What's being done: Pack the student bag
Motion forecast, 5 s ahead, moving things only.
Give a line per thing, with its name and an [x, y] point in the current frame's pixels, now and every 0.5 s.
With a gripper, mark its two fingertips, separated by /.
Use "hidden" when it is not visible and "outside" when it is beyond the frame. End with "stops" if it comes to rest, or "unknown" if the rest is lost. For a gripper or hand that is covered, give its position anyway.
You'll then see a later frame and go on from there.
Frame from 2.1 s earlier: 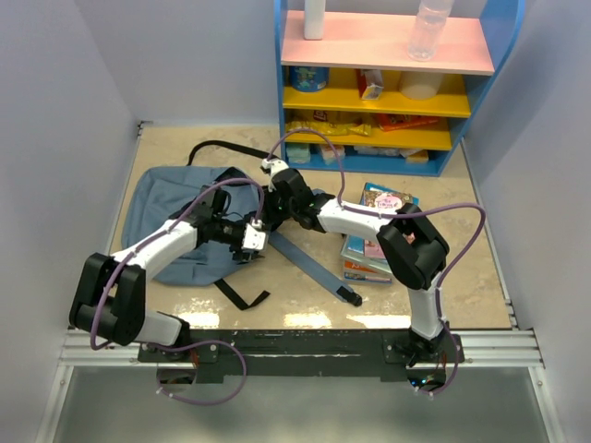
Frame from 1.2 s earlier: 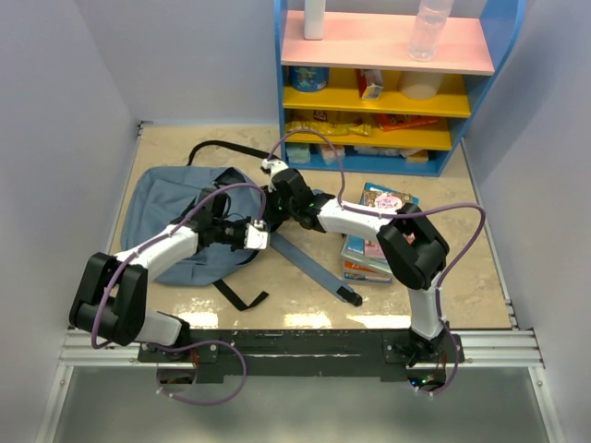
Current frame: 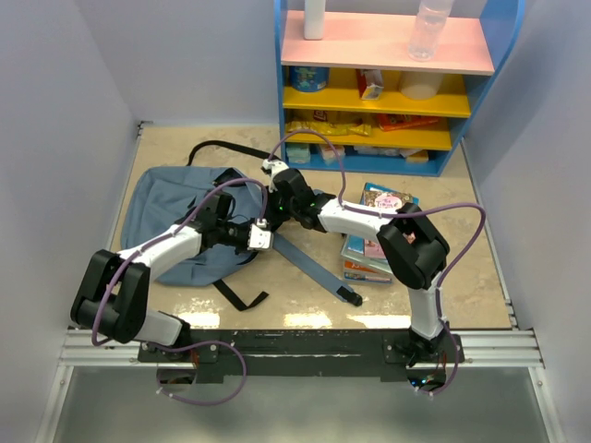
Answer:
blue-grey backpack: [196, 224] [196, 224] [196, 224] [198, 224] [205, 221] [216, 214] [213, 217] [211, 218] [210, 219] stops
robot's left gripper: [272, 241]/[271, 248] [273, 243]/[273, 243] [272, 242]/[272, 242] [260, 260]/[260, 260] [221, 263]/[221, 263] [204, 253]/[201, 283] [254, 229]/[248, 262] [262, 233]/[263, 264] [262, 247]/[262, 251] [247, 238]/[247, 238] [240, 239]/[240, 239]
robot's right gripper: [261, 216]/[264, 215] [262, 216]/[264, 215] [266, 214]/[266, 214] [268, 211]/[269, 211] [274, 207]/[275, 207] [283, 214]/[284, 214] [278, 220]/[279, 220] [277, 221]/[277, 221] [276, 221]/[277, 221] [275, 228]/[276, 228] [276, 232]/[284, 231]

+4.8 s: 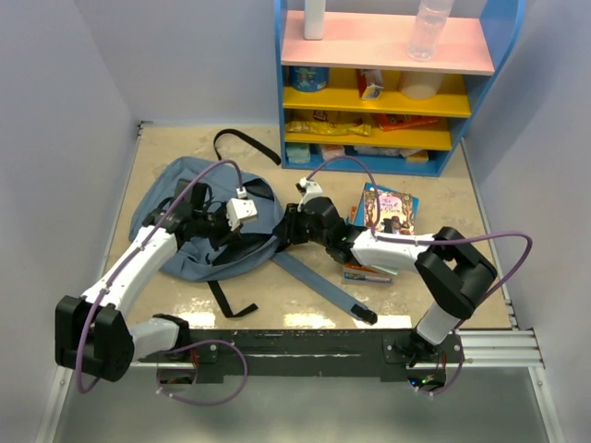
pink illustrated book: [388, 224] [388, 224] [388, 224] [388, 224] [388, 224] [388, 224] [388, 224] [388, 224] [382, 217] [385, 225] [352, 219]
robot's left gripper: [241, 237]/[241, 237] [237, 237]/[237, 237] [213, 210]/[213, 211] [197, 212]/[197, 213] [201, 226]/[201, 226] stops
robot's right gripper: [275, 230]/[281, 229] [278, 230]/[280, 230] [286, 232]/[286, 232] [286, 236]/[286, 236] [300, 204]/[330, 204] [381, 224]/[413, 239] [410, 234]/[436, 257] [395, 219]/[418, 240] [400, 227]/[403, 231] [410, 232]/[411, 233] [373, 209]/[373, 210]

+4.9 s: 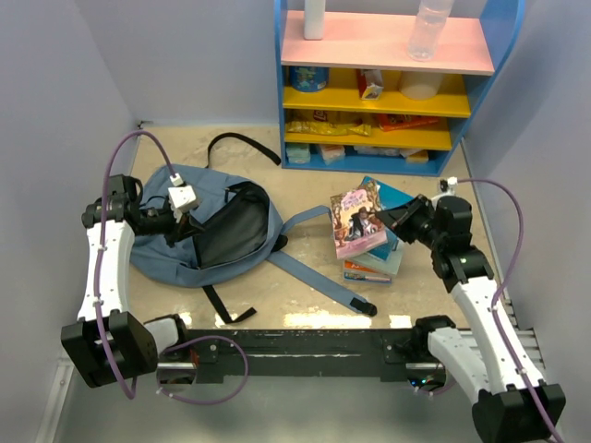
blue-grey backpack: [204, 227] [203, 226] [203, 227] [205, 237] [205, 245] stops
pink illustrated book: [358, 221] [308, 211] [268, 228] [237, 244] [222, 250] [217, 258] [214, 266] [215, 272] stops
robot's left gripper: [204, 228]/[204, 228] [204, 226]/[204, 227] [202, 221]/[203, 221] [211, 246]/[211, 246] [220, 241]/[220, 241] [220, 245]/[220, 245] stops
robot's right gripper: [378, 214]/[378, 215] [325, 186]/[325, 186] [287, 214]/[287, 214] [248, 220]/[249, 220] [212, 255]/[213, 255] [203, 248]/[204, 248] [238, 220]/[264, 229] [348, 188]/[373, 206] [391, 212]/[413, 234] [389, 208]/[410, 230] [396, 212]/[404, 224]

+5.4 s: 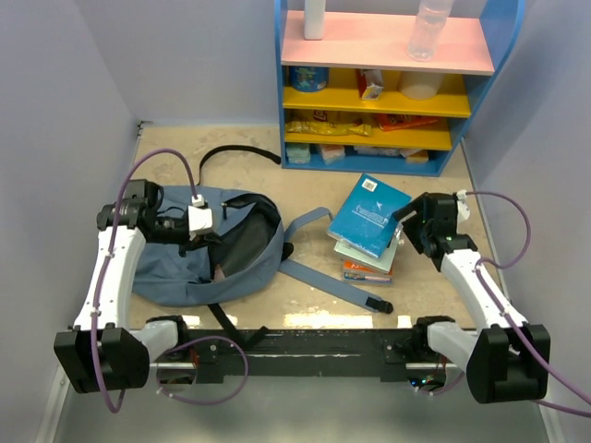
bright blue book: [368, 216] [368, 216] [368, 216] [368, 216] [368, 216] [369, 216] [373, 219] [377, 222] [380, 226] [383, 224] [380, 219]
robot's left gripper: [221, 240]/[221, 240] [224, 233]/[225, 233] [214, 189]/[224, 221] [303, 193]/[309, 223] [335, 166]/[346, 196] [339, 170]/[348, 199] [335, 170]/[345, 200] [346, 179]/[354, 210] [356, 183]/[363, 214] [372, 185]/[376, 219] [251, 164]/[269, 196]
robot's right gripper: [395, 214]/[409, 234] [397, 198]/[416, 222] [390, 205]/[410, 228] [389, 206]/[407, 230] [387, 210]/[403, 234] [386, 209]/[402, 233] [386, 208]/[401, 232] [384, 212]/[397, 234] [387, 221]/[400, 243] [397, 215]/[399, 219] [392, 209]/[396, 214]

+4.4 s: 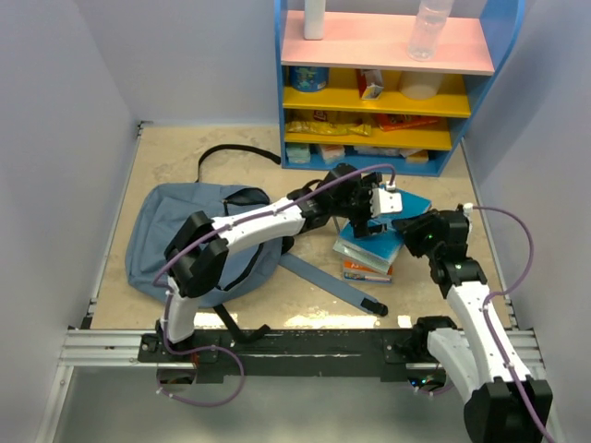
blue-grey backpack: [201, 245] [201, 245] [201, 245] [202, 244] [205, 242] [208, 239] [209, 240] [207, 243] [203, 249] [205, 255] [210, 256]
bright blue book: [384, 225] [381, 220] [377, 215] [375, 212] [360, 207] [290, 199] [265, 222] [246, 230] [231, 234] hidden hidden
robot's left gripper: [378, 195]/[381, 228] [262, 147]/[280, 178] [248, 236]/[258, 264] [257, 250]/[261, 264] [253, 237]/[253, 237] [232, 226]/[232, 226] [233, 229]/[233, 230] [242, 249]/[242, 249] [243, 248]/[243, 248] [251, 242]/[251, 242] [253, 238]/[253, 238]
robot's right gripper: [394, 224]/[399, 232] [394, 212]/[398, 217] [388, 207]/[392, 212] [387, 206]/[390, 211] [375, 202]/[379, 206] [299, 187]/[303, 189] [280, 213]/[285, 216] [248, 226]/[253, 229] [225, 228]/[229, 231] [196, 242]/[200, 244] [209, 237]/[235, 242]

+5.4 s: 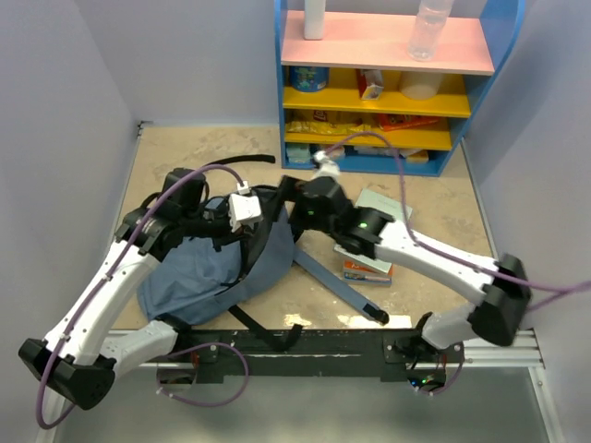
pale grey-green book with letter G: [373, 231] [373, 231] [373, 231] [373, 231] [374, 232] [374, 232] [378, 234] [381, 237] [377, 228] [374, 218] [376, 214]
robot's left gripper: [253, 233]/[253, 234] [265, 205]/[271, 231] [310, 202]/[316, 225] [333, 207]/[339, 229] [339, 204]/[345, 225] [337, 201]/[343, 221] [342, 205]/[348, 225] [349, 211]/[354, 233] [336, 205]/[343, 231] [295, 180]/[310, 210] [268, 189]/[281, 219]
robot's right gripper: [263, 207]/[292, 213] [375, 198]/[399, 217] [389, 219]/[411, 240] [381, 229]/[401, 250] [382, 224]/[400, 245] [381, 225]/[397, 246] [381, 224]/[397, 245] [386, 227]/[402, 248] [396, 226]/[397, 227] [396, 219]/[397, 221] [394, 210]/[396, 212]

